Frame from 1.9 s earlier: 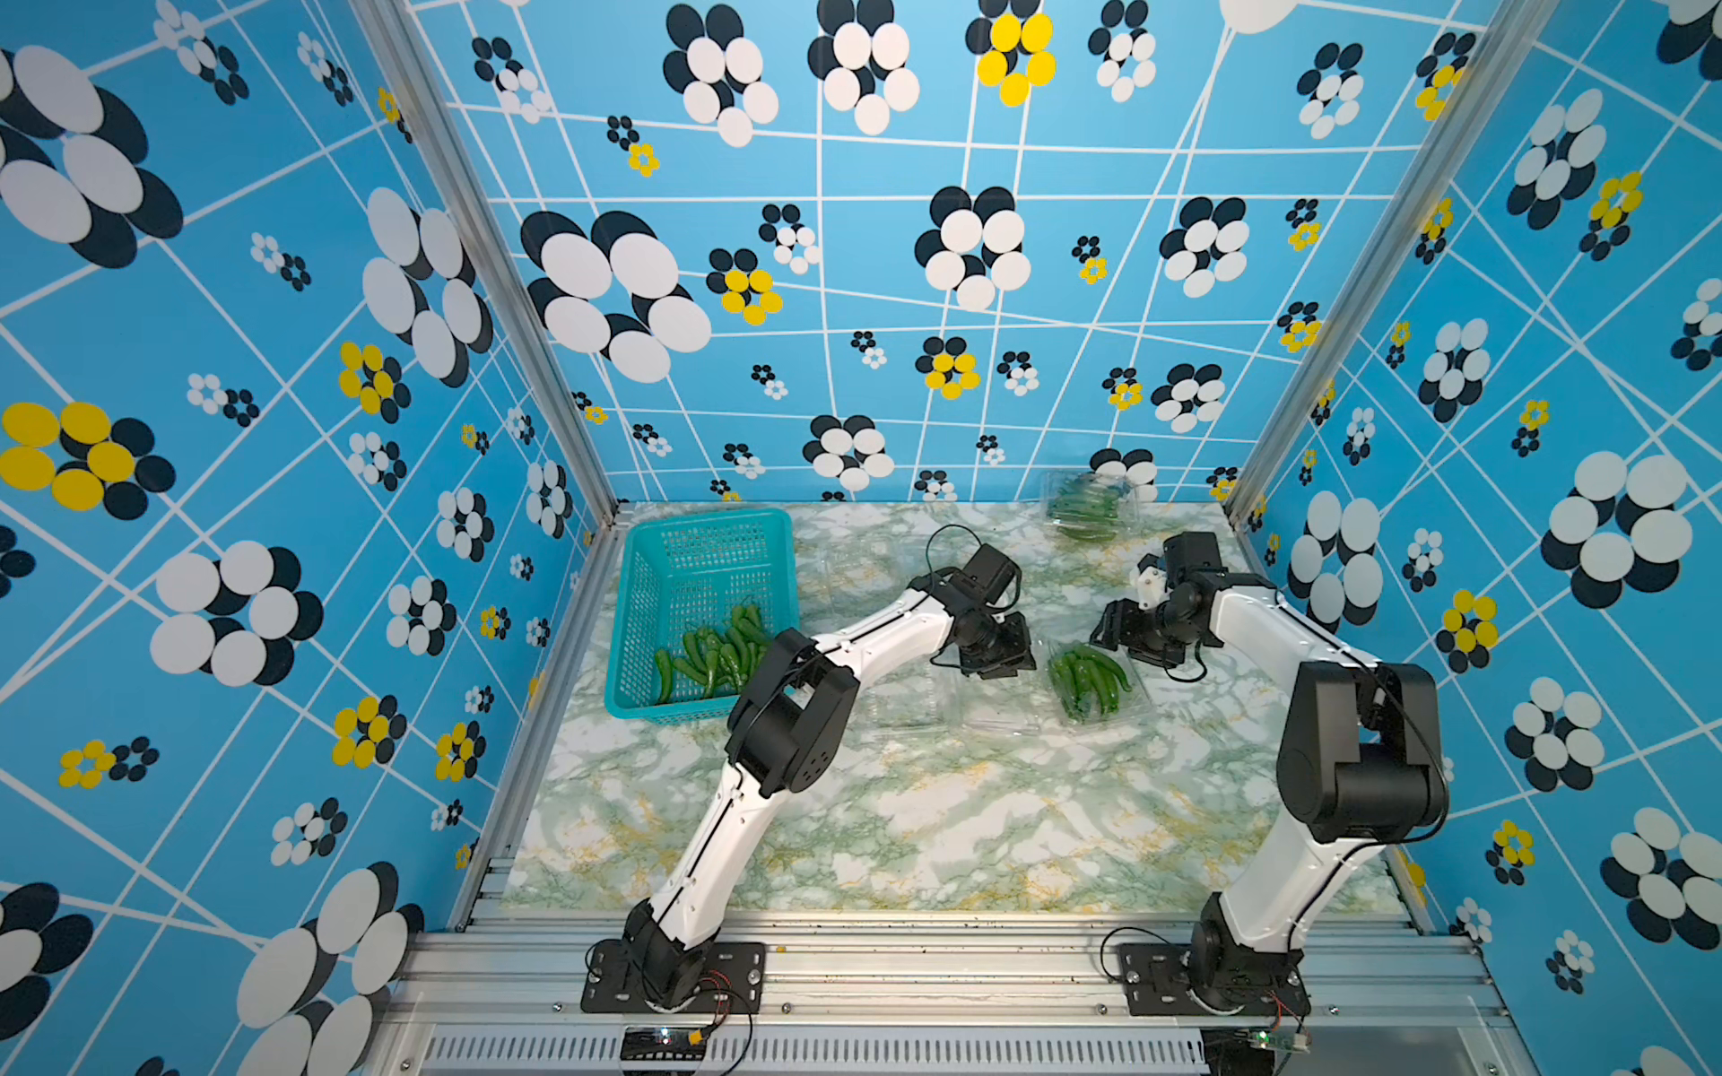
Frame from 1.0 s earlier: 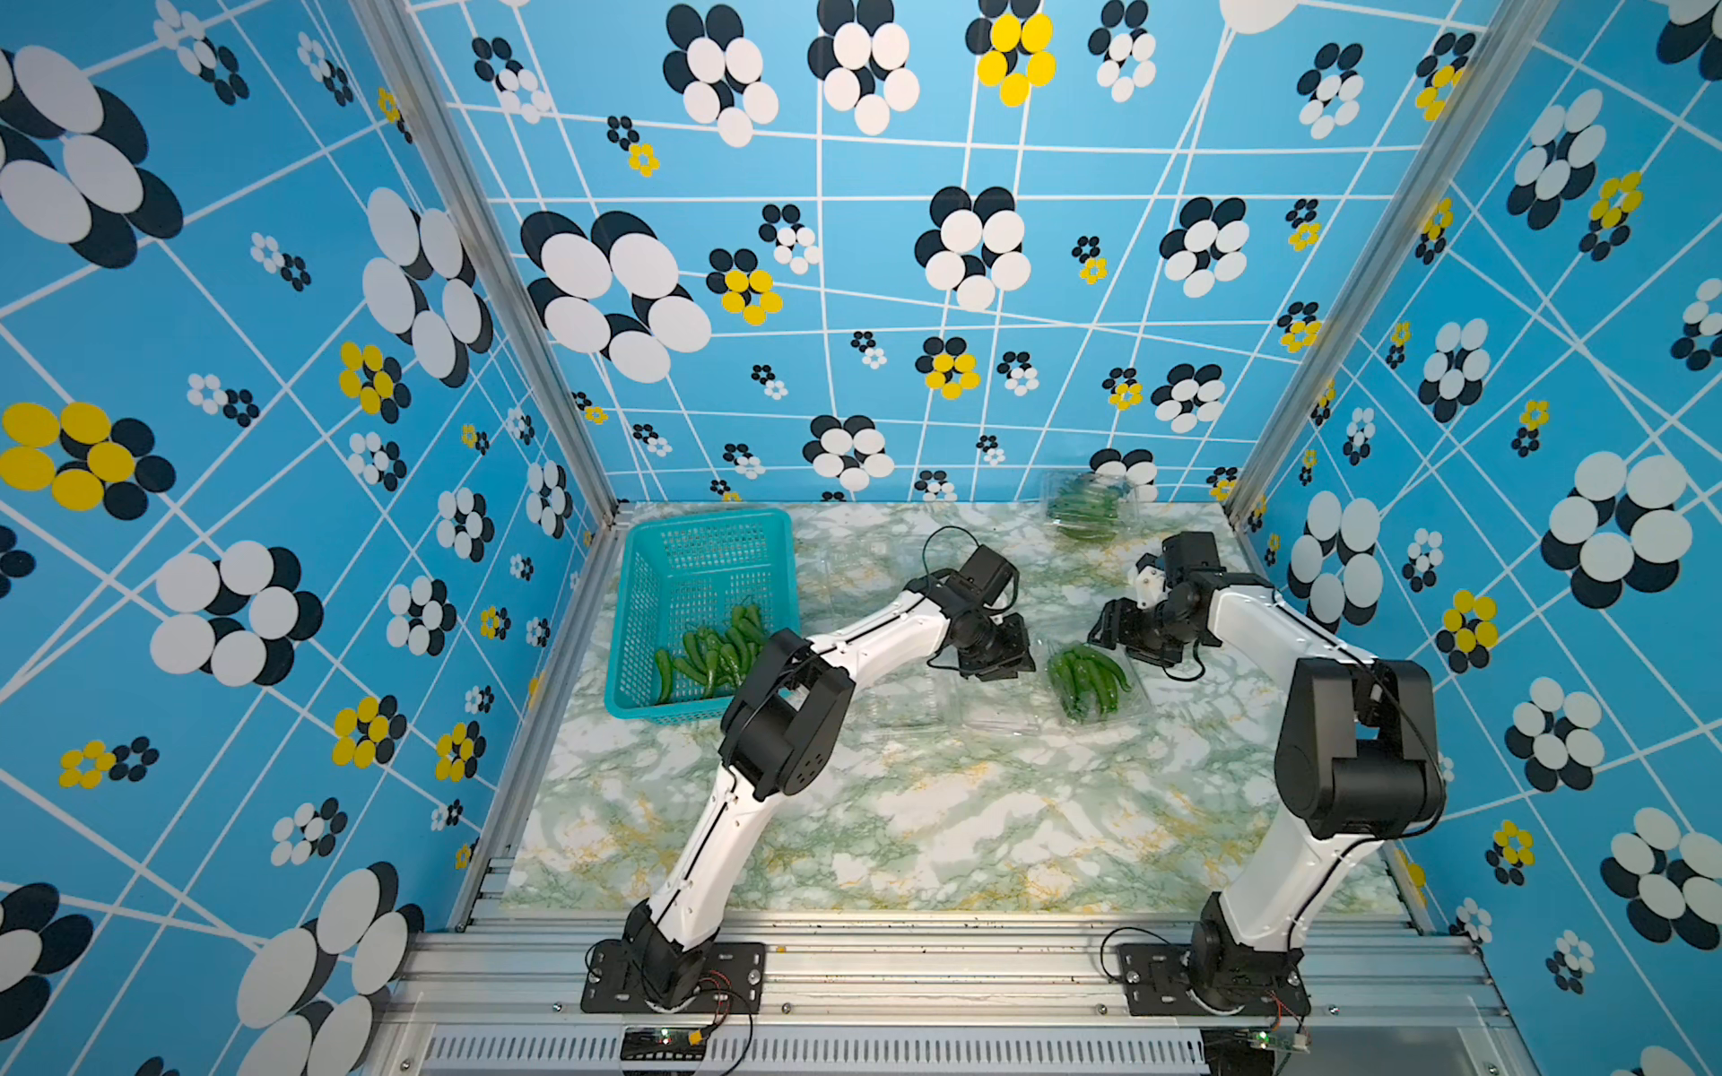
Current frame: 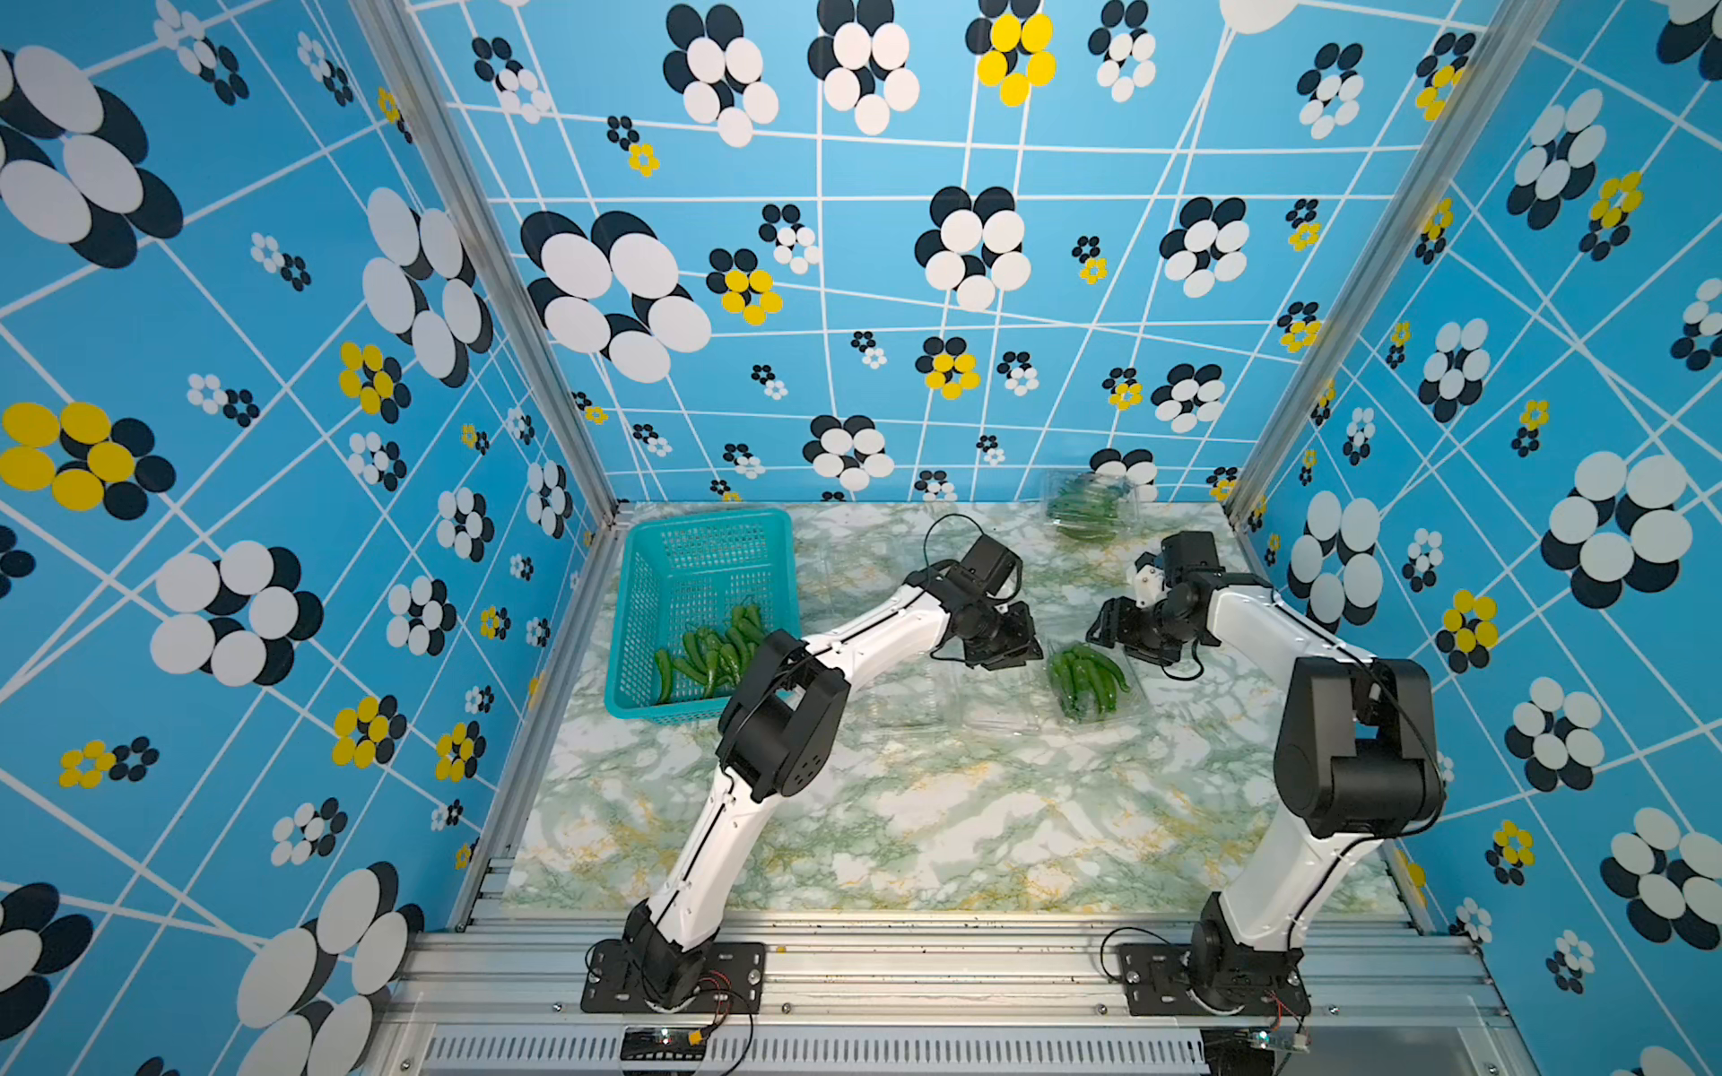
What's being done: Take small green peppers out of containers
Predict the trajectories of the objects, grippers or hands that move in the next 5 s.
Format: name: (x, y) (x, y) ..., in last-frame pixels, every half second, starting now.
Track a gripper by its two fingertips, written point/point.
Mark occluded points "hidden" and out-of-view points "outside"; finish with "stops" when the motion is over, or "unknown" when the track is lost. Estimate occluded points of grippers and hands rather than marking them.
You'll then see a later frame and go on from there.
clear plastic clamshell container: (1087, 683) (1087, 683) (1087, 683) (1085, 683) (1082, 683) (1076, 683) (1069, 683) (1062, 681) stops
small green pepper: (1082, 691) (1082, 691) (1082, 691) (1080, 691) (1077, 691) (1070, 691) (1062, 691) (1054, 689) (1044, 691) hidden hidden
robot's left gripper: (1027, 660)/(1043, 655) (1024, 663)/(1038, 657) (1022, 667)/(1036, 662) (1020, 671)/(1034, 666) (1022, 670)/(1036, 665) (1023, 671)/(1037, 665) (1026, 672)/(1032, 670) (1022, 672)/(1023, 672) stops
robot's right gripper: (1087, 638)/(1122, 650) (1087, 638)/(1121, 650) (1087, 638)/(1121, 650) (1085, 638)/(1119, 651) (1082, 639)/(1116, 651) (1077, 640)/(1111, 652) (1069, 642)/(1103, 653) (1092, 592)/(1134, 600) (1031, 646)/(1071, 640) (1016, 701)/(1057, 691) (1016, 692)/(1056, 683)

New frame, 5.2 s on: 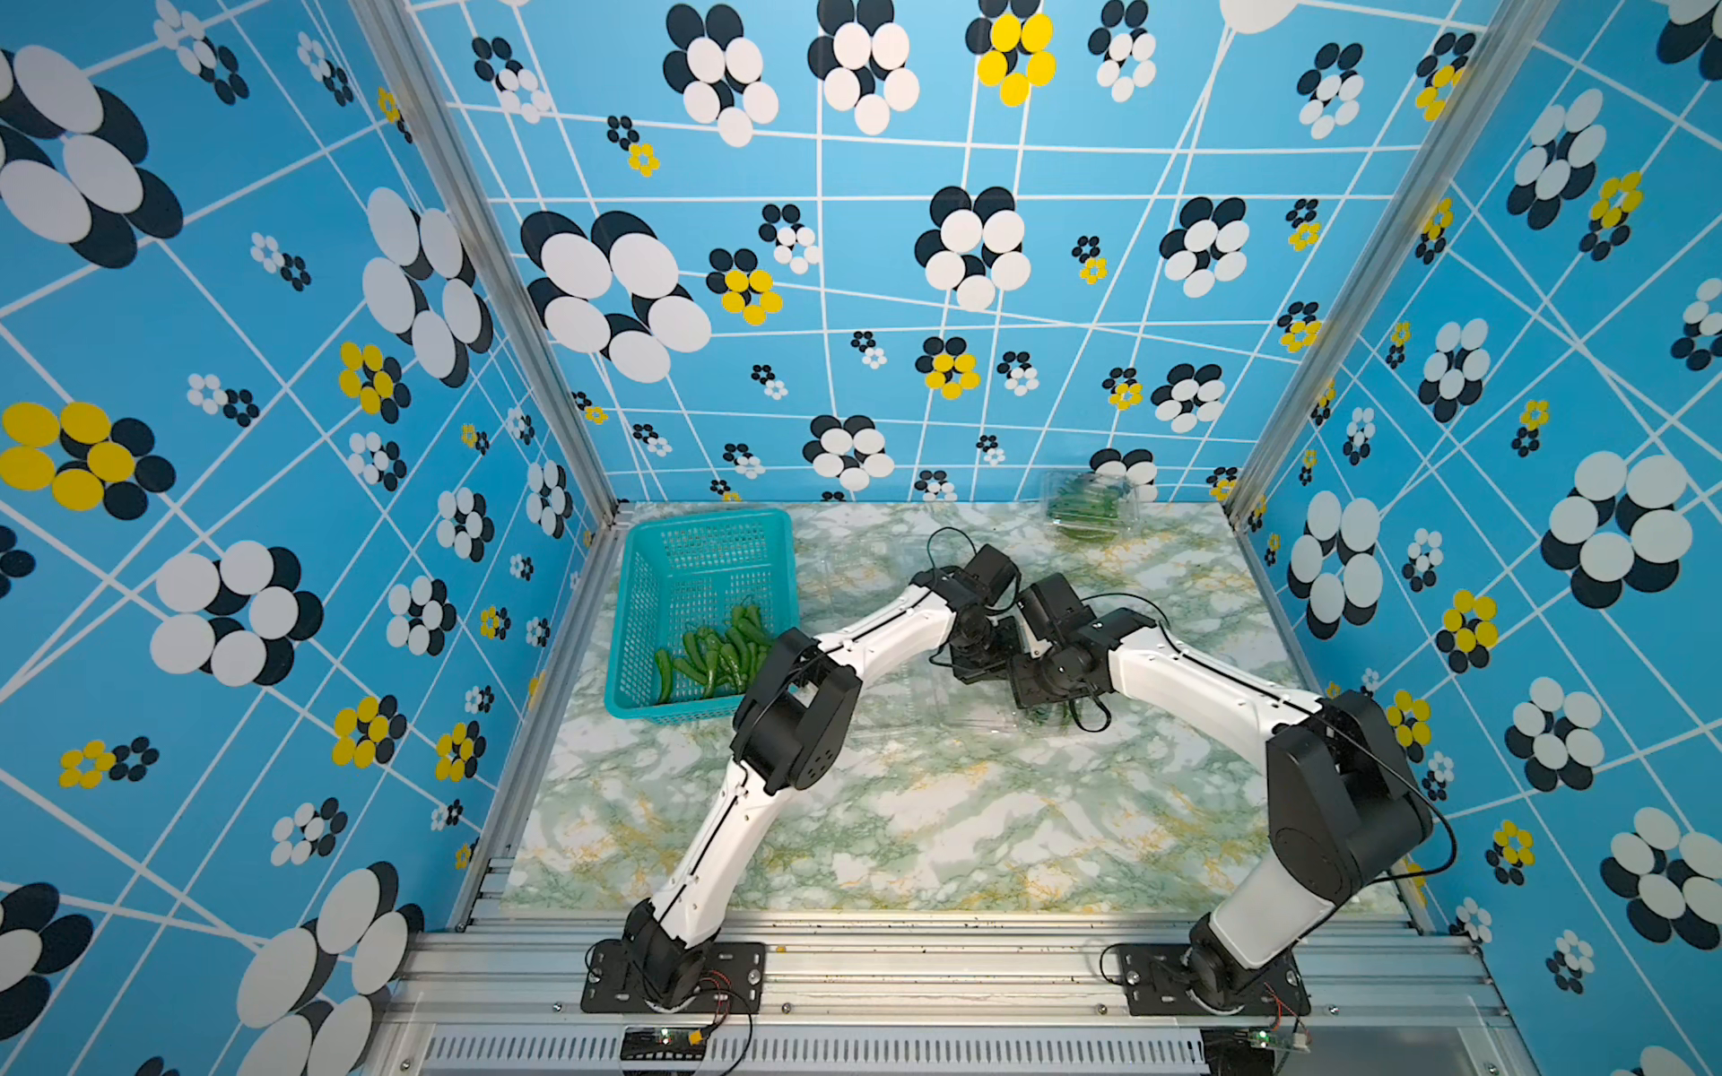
robot's left gripper: (1014, 676)/(1014, 676) (1013, 675)/(1013, 675) (1013, 674)/(1014, 674) (1011, 669)/(1012, 669) (1005, 671)/(1005, 671) (988, 678)/(989, 678) (984, 672)/(992, 670) (970, 661)/(990, 656) (996, 659)/(1020, 655) stops
robot's right gripper: (1016, 690)/(1055, 682) (1024, 690)/(1043, 687) (1036, 681)/(1037, 681) (1044, 664)/(1045, 664) (1070, 621)/(1071, 621) (1090, 608)/(1118, 606) (1126, 603)/(1168, 607) (1118, 611)/(1160, 617) (1107, 625)/(1148, 631) stops

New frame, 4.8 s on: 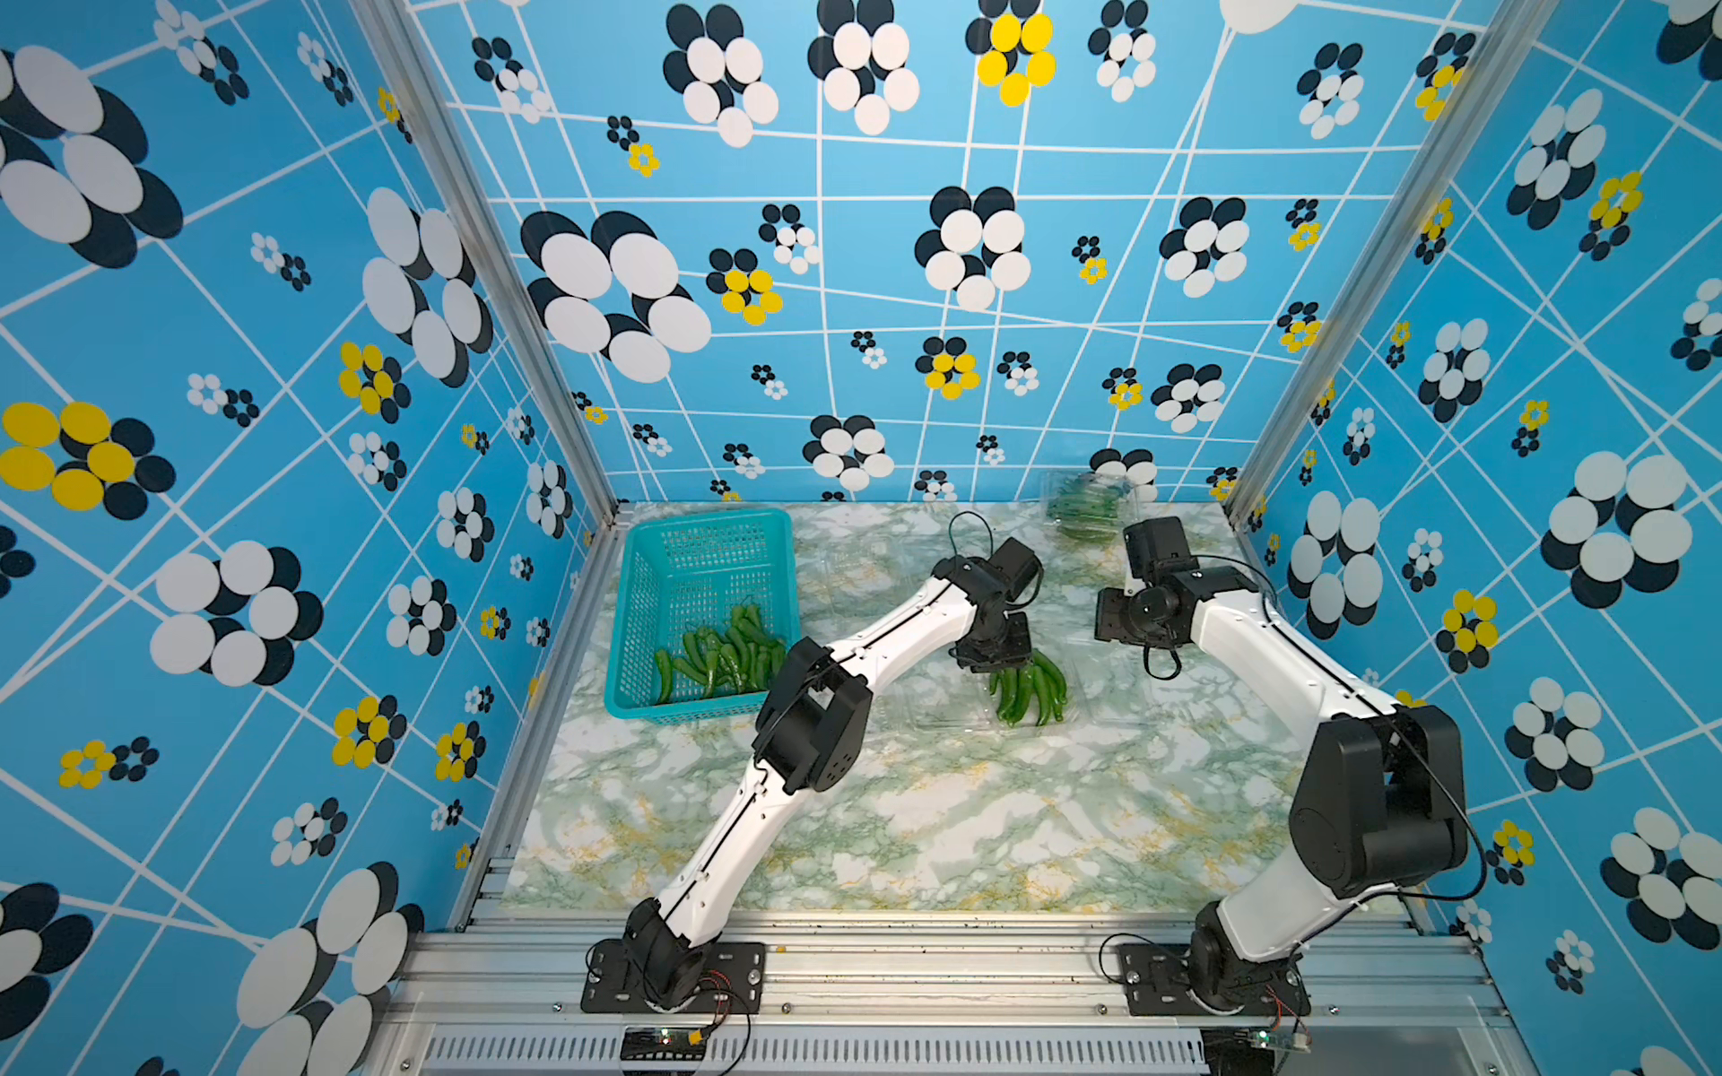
small green pepper: (1009, 683) (1009, 681) (953, 642) (810, 597) (761, 625) (737, 654) stops
robot's left gripper: (998, 668)/(1019, 665) (1006, 666)/(1012, 665) (998, 632)/(1004, 631) (807, 572)/(813, 568) (734, 617)/(747, 606) (750, 601)/(772, 589) (943, 640)/(973, 637) (988, 660)/(1018, 660) (983, 673)/(1013, 673) stops
robot's right gripper: (1100, 623)/(1140, 629) (1099, 620)/(1138, 626) (1061, 597)/(1097, 602) (990, 614)/(1025, 614) (989, 630)/(1023, 631) (1009, 649)/(1044, 649) (1079, 652)/(1116, 660) (1089, 666)/(1126, 677) stops

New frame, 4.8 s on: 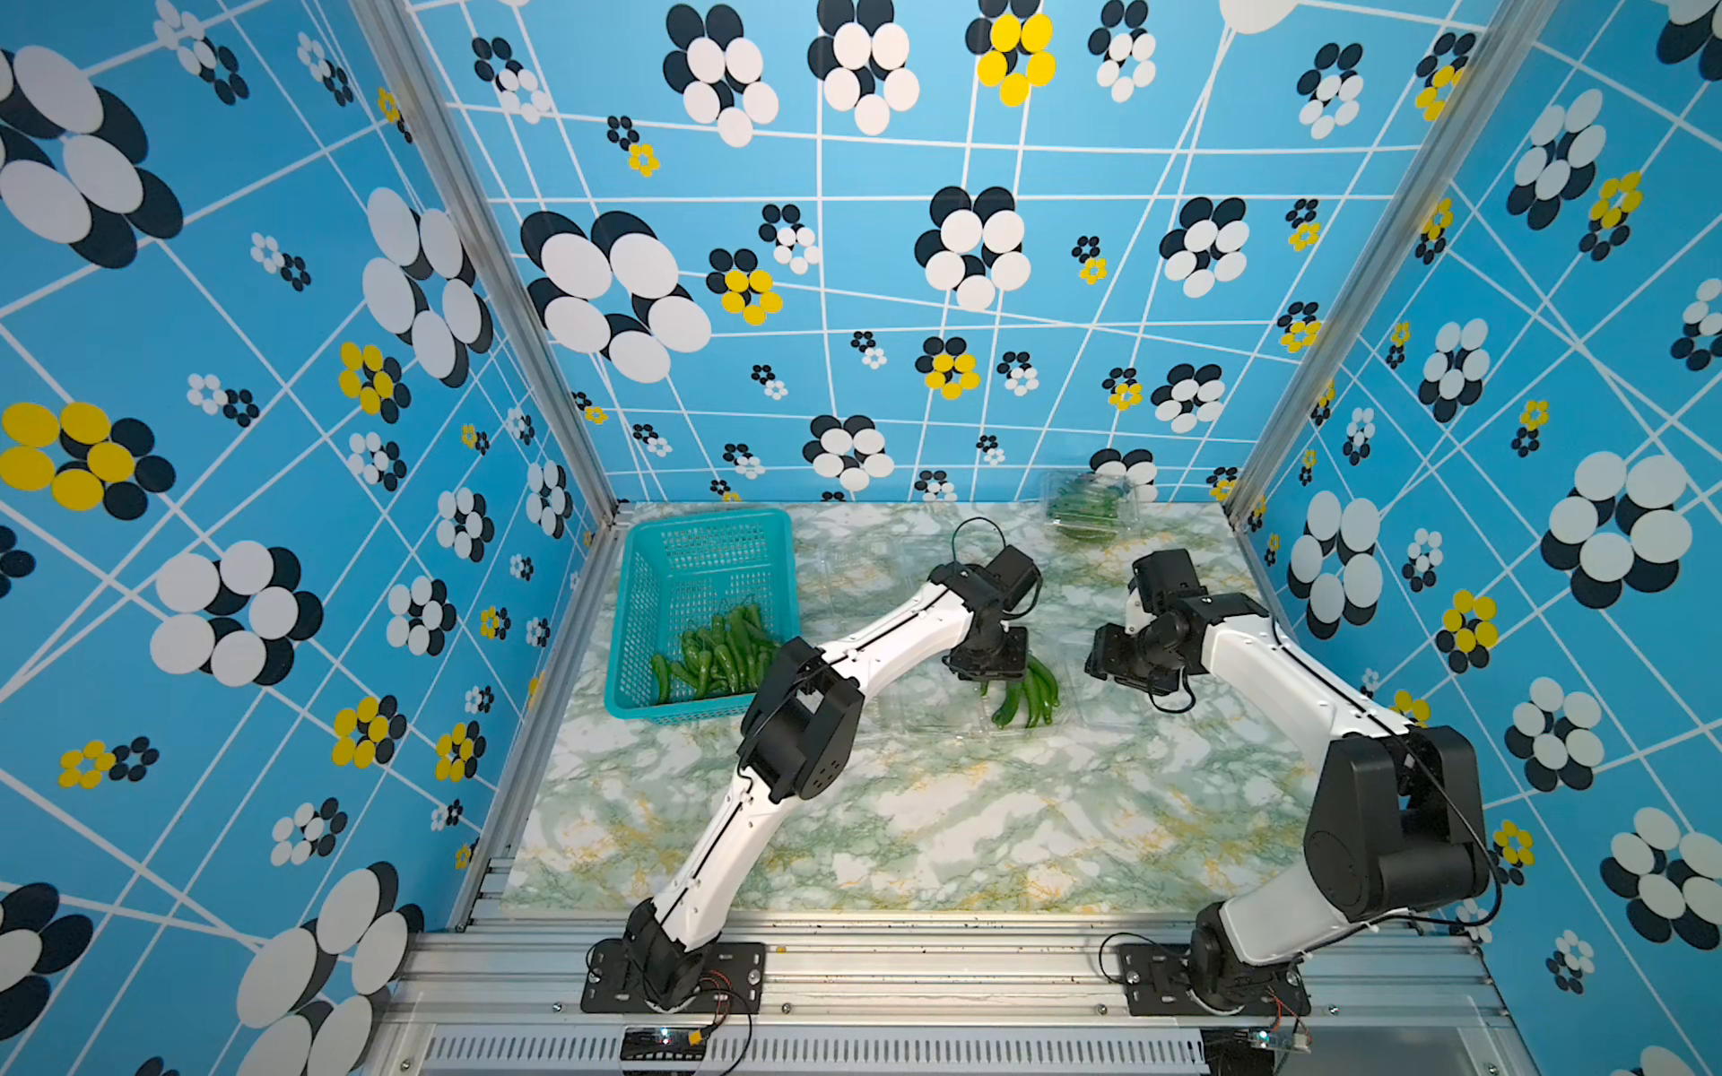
small green pepper: (1033, 691) (1030, 691) (1016, 675) (1001, 659) (826, 603) (729, 635) (746, 643) stops
robot's left gripper: (990, 678)/(1020, 679) (999, 685)/(1024, 685) (1007, 684)/(1015, 684) (1002, 645)/(1011, 645) (826, 580)/(834, 577) (733, 615)/(742, 609) (748, 610)/(773, 598) (930, 645)/(960, 644) (997, 666)/(1027, 668) (988, 691)/(1016, 693) (990, 697)/(1014, 699)
robot's right gripper: (1087, 668)/(1124, 679) (1087, 668)/(1124, 679) (1086, 661)/(1121, 671) (1070, 616)/(1103, 628) (994, 601)/(1025, 607) (968, 608)/(999, 614) (990, 625)/(1024, 628) (1052, 658)/(1087, 664) (1078, 674)/(1114, 683) stops

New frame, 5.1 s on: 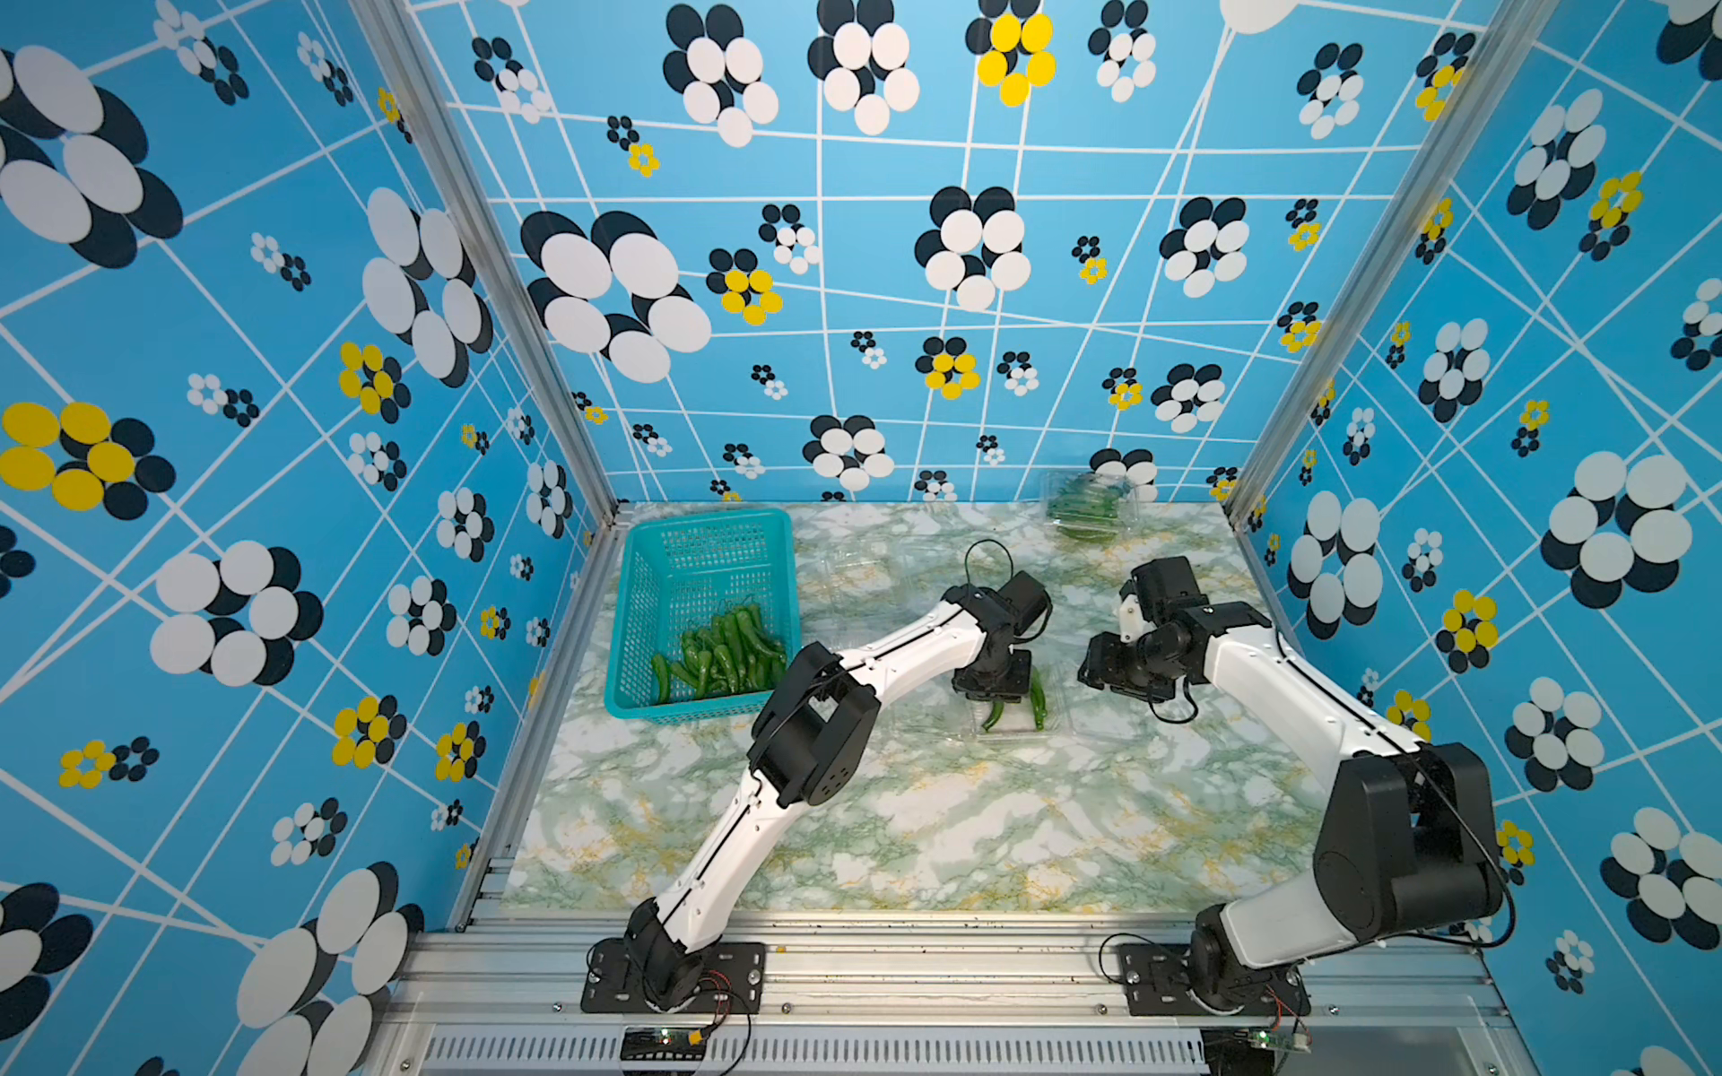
small green pepper: (995, 702) (995, 702) (998, 685) (1014, 659) (908, 650) (762, 653) (737, 650) hidden hidden (737, 646) (737, 646)
robot's left gripper: (993, 697)/(1012, 699) (1000, 698)/(1007, 698) (1003, 673)/(1010, 674) (994, 652)/(1002, 652) (854, 604)/(862, 602) (719, 633)/(726, 628) (716, 652)/(742, 635) (778, 627)/(807, 618) (955, 632)/(986, 640) (991, 666)/(1022, 679) (981, 664)/(1011, 677)
robot's right gripper: (1080, 677)/(1115, 686) (1081, 677)/(1115, 686) (1087, 660)/(1122, 670) (1083, 625)/(1117, 637) (1005, 602)/(1037, 612) (967, 597)/(998, 605) (985, 638)/(1017, 645) (1000, 650)/(1033, 657) (1072, 653)/(1106, 665) (1086, 658)/(1119, 671) (1092, 657)/(1124, 671)

